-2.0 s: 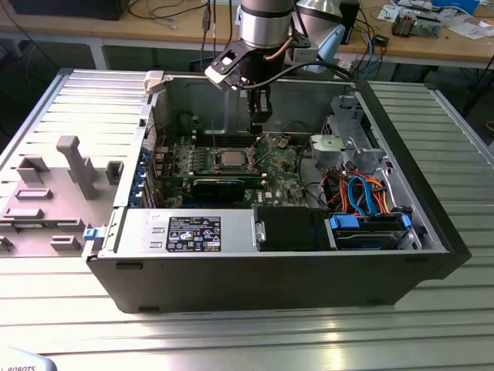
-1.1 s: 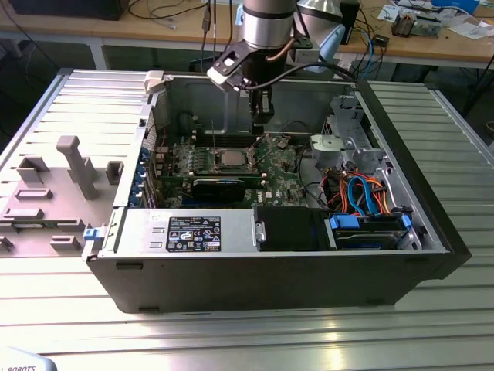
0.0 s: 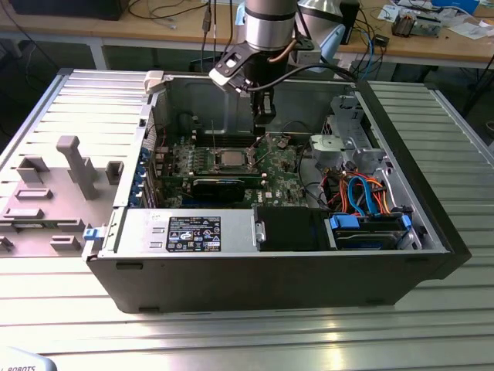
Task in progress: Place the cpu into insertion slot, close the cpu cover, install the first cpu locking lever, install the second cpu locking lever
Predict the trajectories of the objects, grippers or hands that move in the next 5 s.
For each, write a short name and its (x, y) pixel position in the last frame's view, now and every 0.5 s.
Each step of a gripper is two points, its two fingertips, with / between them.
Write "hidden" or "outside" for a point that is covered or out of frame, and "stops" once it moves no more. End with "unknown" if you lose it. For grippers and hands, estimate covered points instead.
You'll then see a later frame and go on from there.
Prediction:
gripper: (258, 135)/(258, 135) (259, 135)/(259, 135) (260, 136)/(260, 136) (263, 136)/(262, 136) (265, 137)/(265, 136) (269, 137)/(269, 137) (272, 137)/(272, 137) (273, 137)/(273, 137) (275, 137)/(275, 137) stops

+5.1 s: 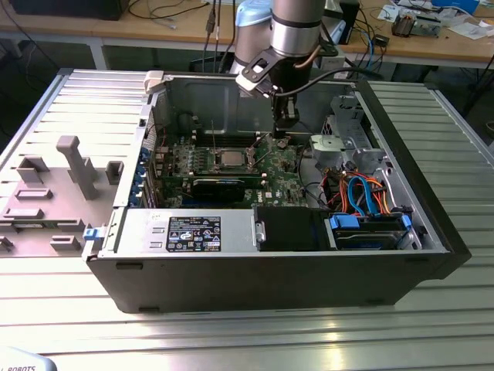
gripper: (278, 138)/(278, 138) (280, 138)/(280, 138) (282, 139)/(282, 139) (281, 142)/(281, 142) (281, 143)/(281, 143) (278, 143)/(278, 143) (275, 143)/(275, 142) (273, 143)/(273, 142) (272, 142)/(272, 142) stops

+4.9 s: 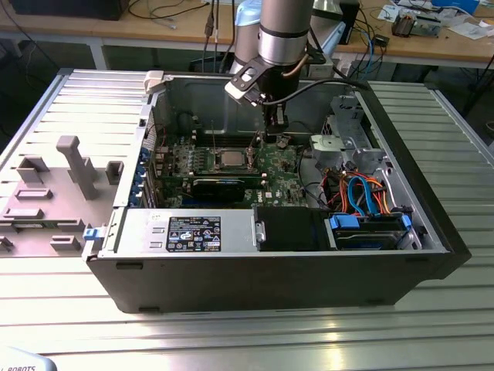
metal cpu socket cover: (254, 146) (253, 146) (251, 146) (251, 146) (250, 146) (250, 145) (246, 148) (240, 153) (234, 158) stops
gripper: (269, 142)/(269, 142) (267, 142)/(267, 142) (264, 142)/(264, 142) (262, 142)/(262, 142) (261, 142)/(261, 141) (259, 141)/(259, 141) (257, 141)/(257, 141) (256, 141)/(256, 141) (255, 141)/(255, 141) (252, 142)/(252, 142) (251, 142)/(251, 142)

